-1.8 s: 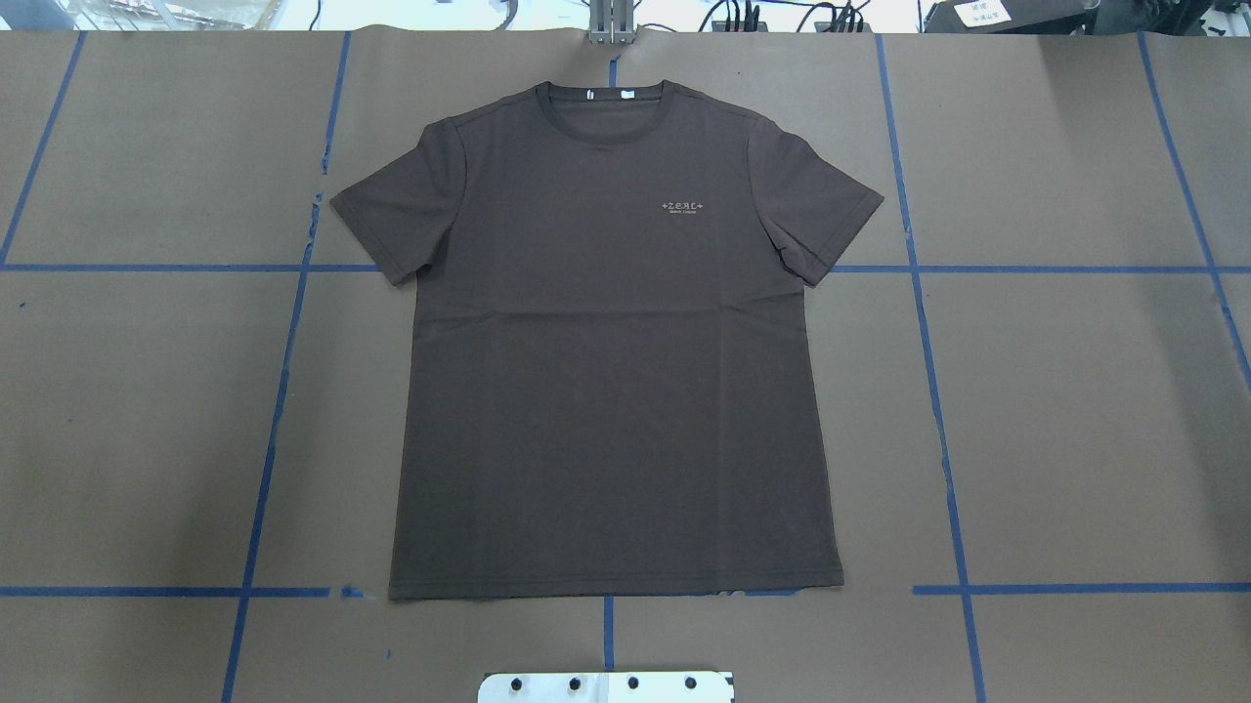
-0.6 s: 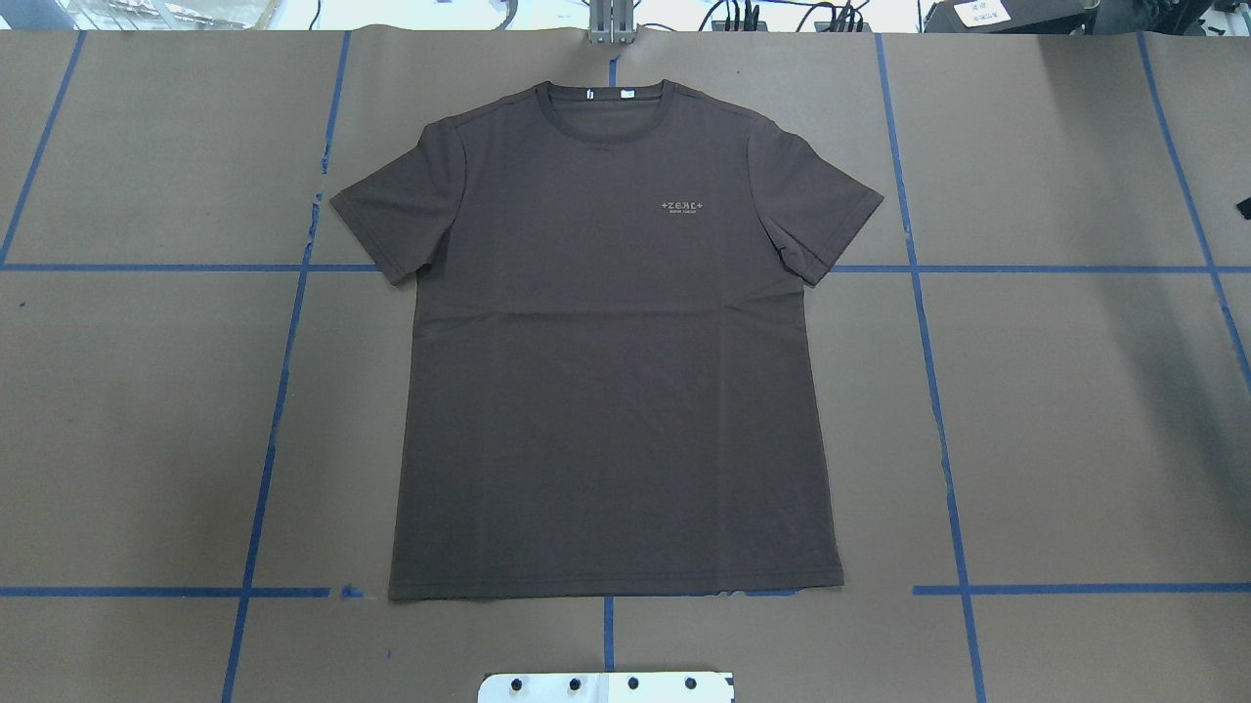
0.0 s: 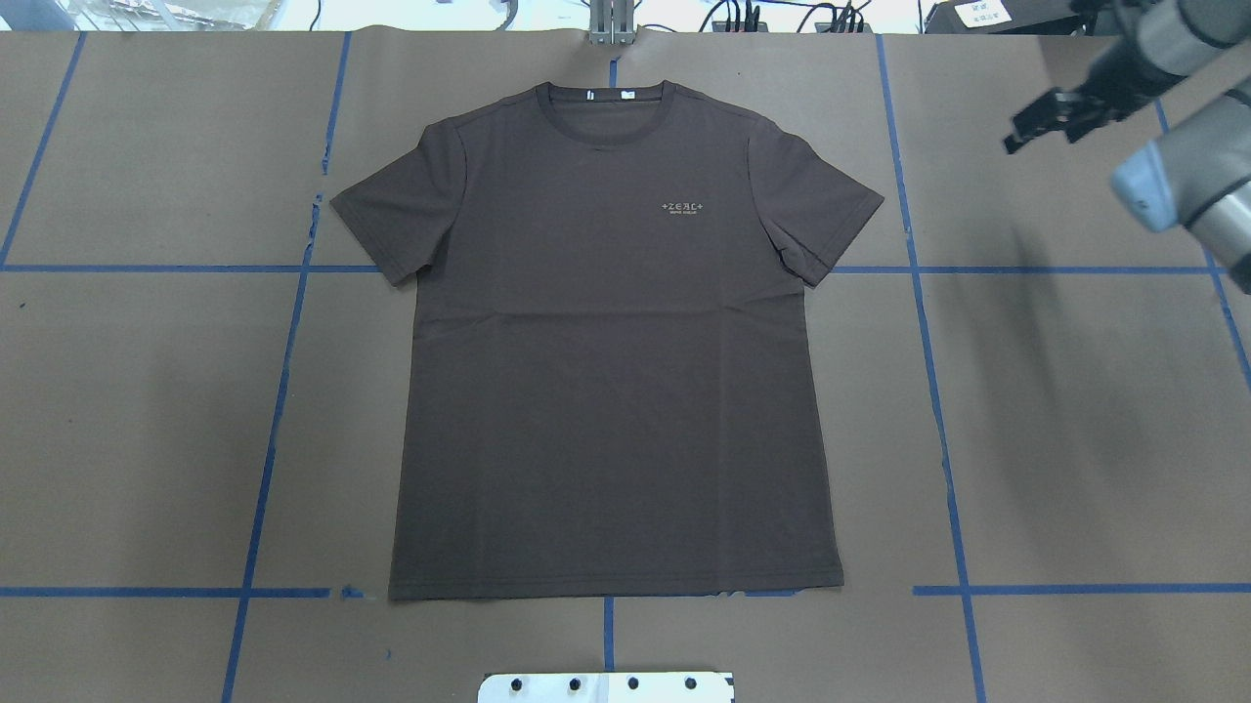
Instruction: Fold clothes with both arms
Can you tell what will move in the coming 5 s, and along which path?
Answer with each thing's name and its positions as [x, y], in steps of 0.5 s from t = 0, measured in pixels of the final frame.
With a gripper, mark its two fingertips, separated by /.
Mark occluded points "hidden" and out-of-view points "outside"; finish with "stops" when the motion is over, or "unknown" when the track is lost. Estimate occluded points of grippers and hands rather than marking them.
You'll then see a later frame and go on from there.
robot's right gripper: [1005, 150]/[1062, 140] [849, 167]/[911, 161] [839, 188]/[900, 182] [843, 194]/[900, 188] [847, 201]/[895, 196] [859, 201]/[874, 200] [845, 185]/[847, 185] [770, 169]/[772, 169] [682, 181]/[683, 180] [664, 187]/[674, 185] [654, 187]/[711, 182]

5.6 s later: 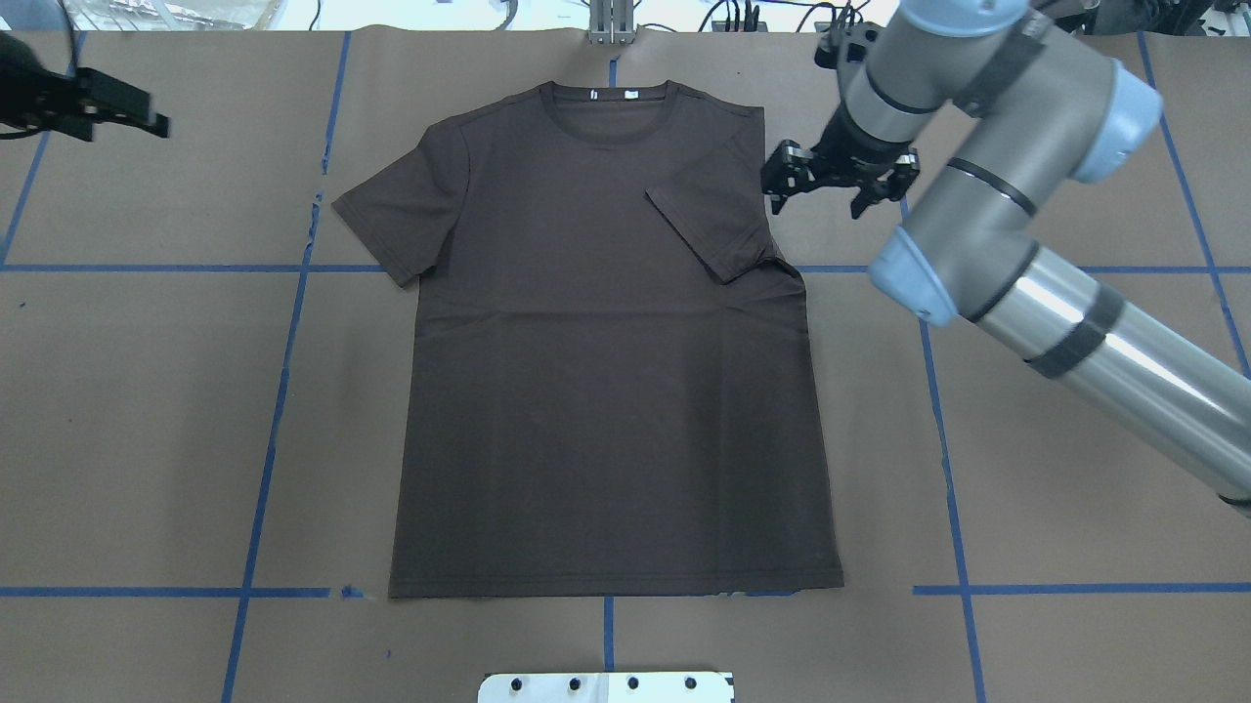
robot's left gripper: [98, 133]/[168, 131] [257, 147]/[324, 134] [312, 167]/[375, 155] [316, 186]/[377, 176] [318, 198]/[376, 188] [320, 200]/[370, 192] [337, 196]/[363, 192] [364, 186]/[365, 186] [439, 181]/[441, 181] [542, 190]/[544, 189] [559, 198]/[562, 197]
robot's right gripper: [777, 209]/[849, 213] [829, 234]/[907, 241] [834, 240]/[913, 246] [826, 238]/[906, 247] [823, 237]/[902, 249] [823, 237]/[902, 248] [827, 236]/[906, 248] [831, 237]/[910, 249] [836, 239]/[916, 251] [851, 247]/[930, 259] [862, 255]/[942, 267]

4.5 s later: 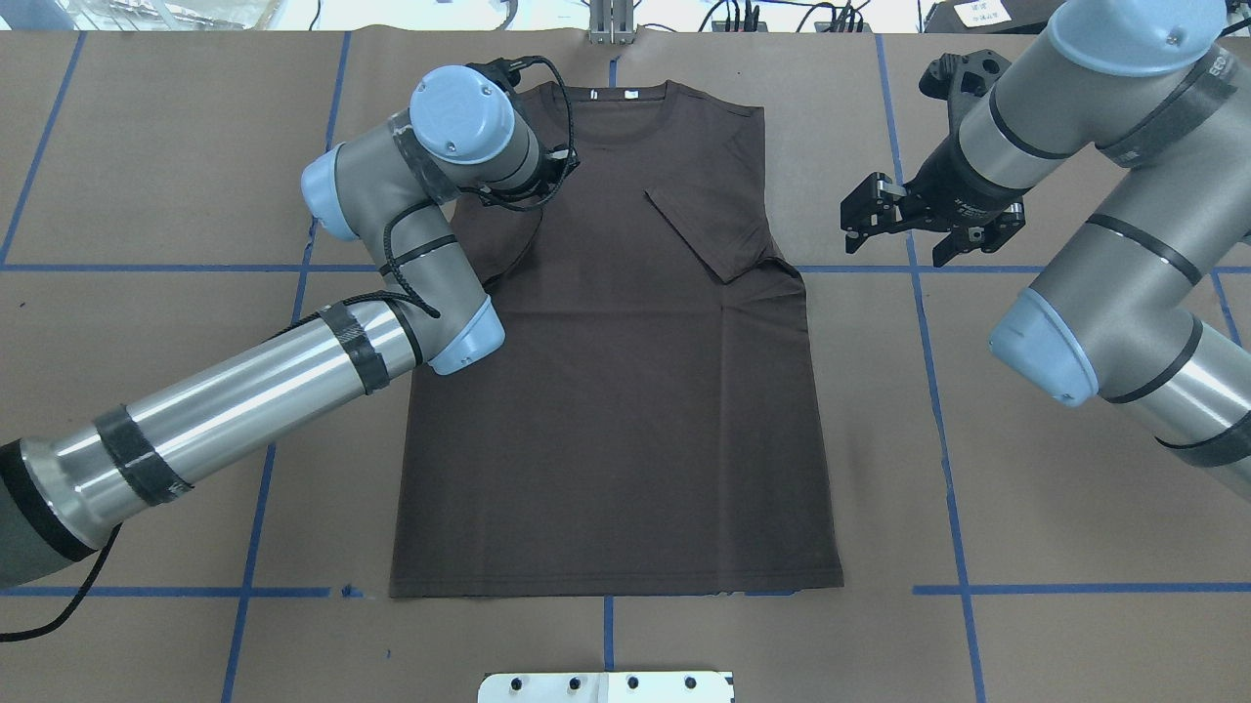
robot's left gripper: [543, 190]/[545, 190] [559, 198]/[562, 197] [554, 202]/[602, 182] [509, 242]/[576, 220] [399, 275]/[480, 270] [365, 291]/[449, 290] [369, 291]/[453, 290] stops
robot's right gripper: [851, 248]/[931, 260] [862, 255]/[942, 267] [860, 256]/[940, 268] [831, 311]/[912, 325] [772, 435]/[849, 453] [772, 530]/[848, 544] [782, 545]/[857, 558] [787, 553]/[863, 567] [790, 559]/[860, 571] [806, 568]/[834, 573] [819, 570]/[821, 570]

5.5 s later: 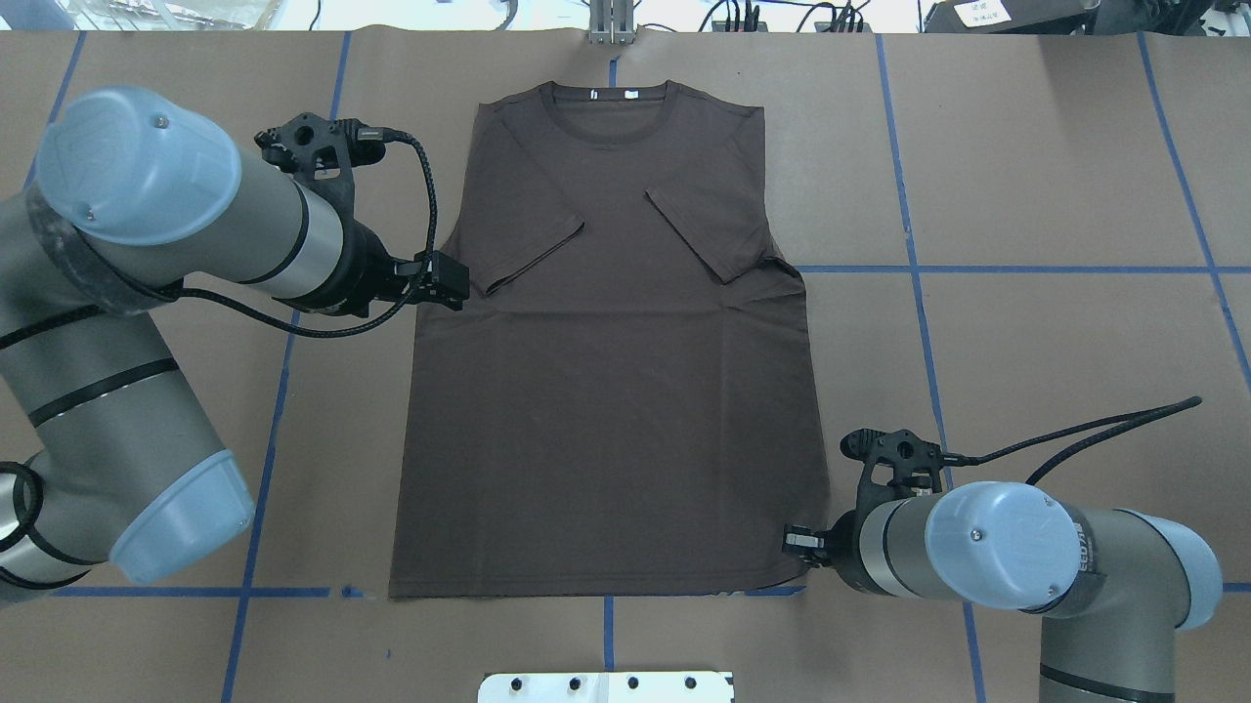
robot's left gripper: [372, 306]/[457, 300] [386, 431]/[470, 407] [388, 561]/[468, 529] [385, 568]/[461, 539] [381, 567]/[456, 538] [376, 579]/[452, 551] [366, 587]/[442, 559] [379, 591]/[437, 570] [400, 586]/[423, 577] [420, 582]/[422, 581] [423, 590]/[425, 589]
robot's right gripper: [810, 554]/[812, 554] [808, 538]/[810, 539] [808, 525]/[809, 525] [807, 517]/[809, 517] [808, 512]/[810, 513] [807, 511]/[809, 512] [807, 511]/[809, 512] [809, 510]/[810, 510] [811, 508]/[813, 508] [817, 503]/[819, 504] [846, 538]/[847, 539]

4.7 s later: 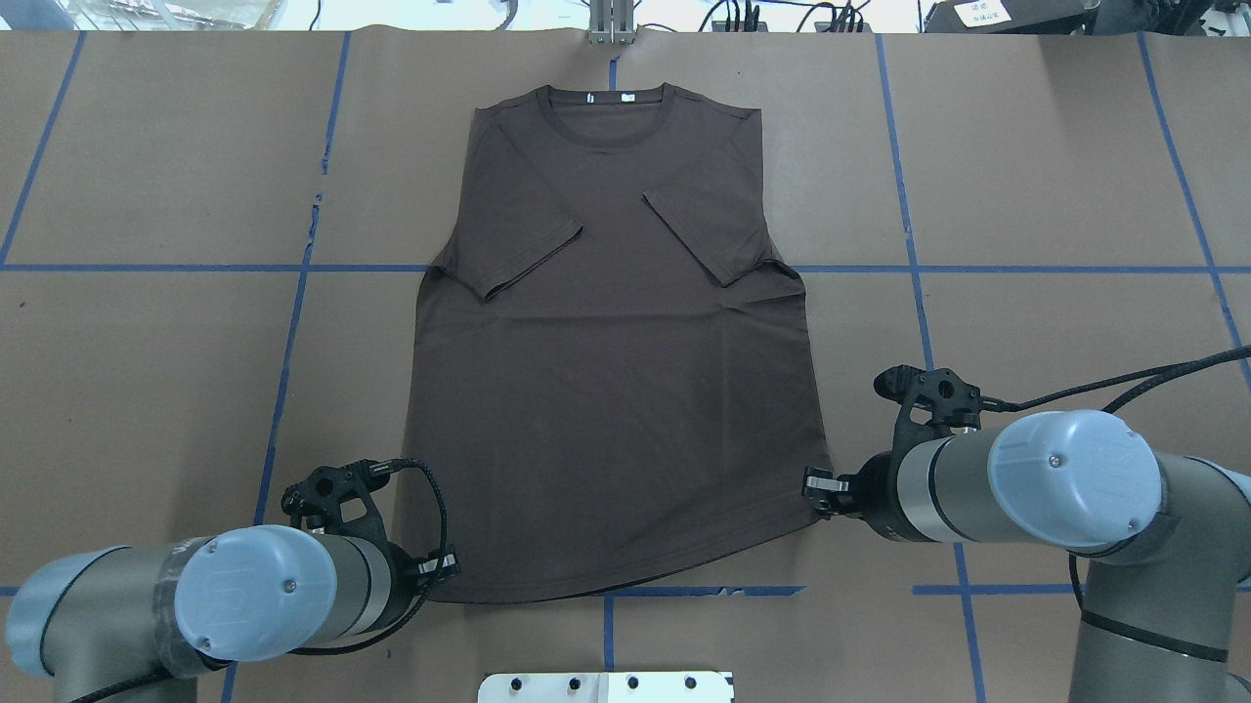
dark brown T-shirt: [612, 351] [621, 386] [633, 450] [630, 421] [627, 363] [624, 338] [621, 313] [621, 301] stops
robot's left gripper: [423, 582]/[425, 581] [421, 607]/[423, 606] [411, 692]/[414, 691] [418, 632]/[421, 631] [404, 437]/[406, 436] [418, 293]/[420, 292] [407, 249]/[408, 248] [434, 212]/[436, 211] [440, 201]/[444, 199] [430, 198]/[475, 181] [435, 198]/[502, 166]
robot's right gripper: [822, 504]/[824, 504] [856, 571]/[858, 571] [887, 654]/[889, 654] [875, 554]/[877, 555] [868, 381]/[870, 382] [838, 252]/[839, 252] [820, 189]/[822, 190] [802, 175]/[803, 176] [794, 176]/[798, 178] [769, 172]/[812, 190] [768, 264]/[834, 285]

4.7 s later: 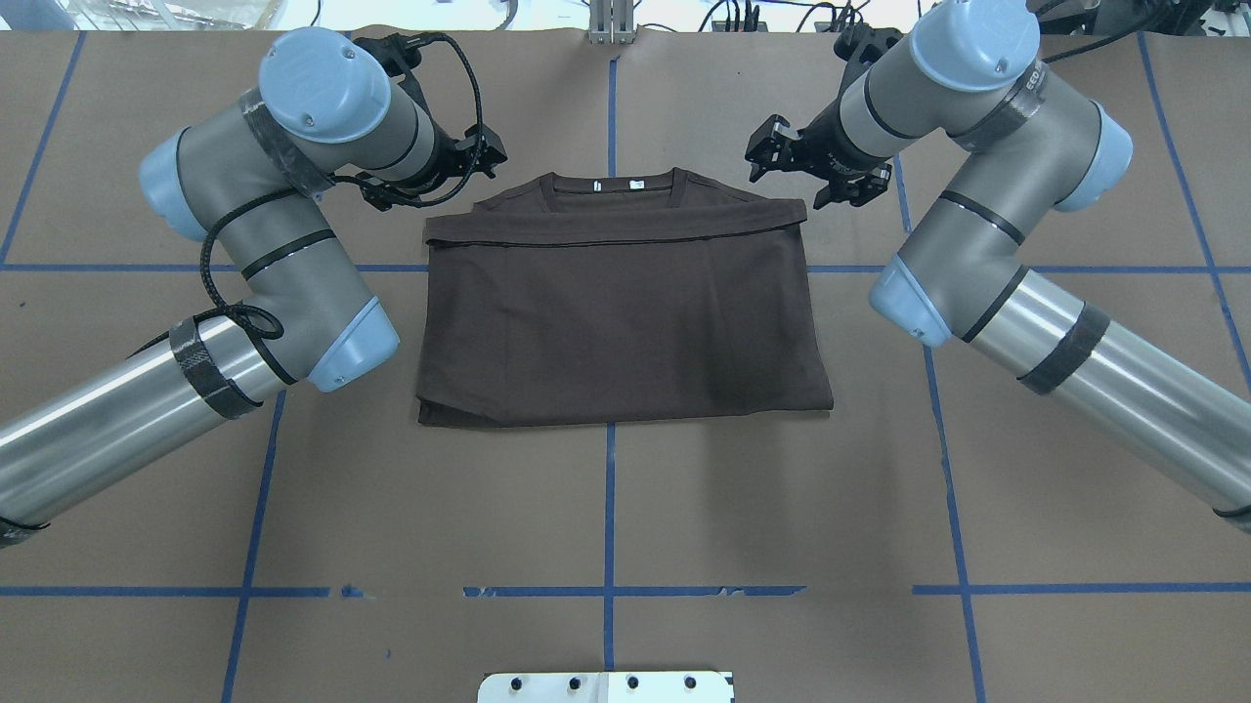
dark brown T-shirt: [622, 301] [622, 301] [622, 301] [622, 301] [623, 304] [656, 365] [689, 426] [721, 487] stops
robot's left gripper: [425, 198]/[487, 173] [441, 200]/[507, 166] [445, 203]/[512, 168] [445, 203]/[512, 169] [447, 201]/[514, 167] [448, 200]/[516, 166] [454, 197]/[523, 161] [479, 230]/[549, 197] [478, 342]/[545, 303] [469, 442]/[532, 401] [467, 482]/[524, 447]
robot's right gripper: [757, 181]/[816, 206] [779, 299]/[844, 317] [785, 349]/[851, 364] [783, 373]/[849, 387] [803, 393]/[839, 400] [822, 414]/[822, 414] [836, 550]/[837, 550] outside [798, 640]/[866, 626] [783, 487]/[855, 485] [775, 454]/[846, 455]

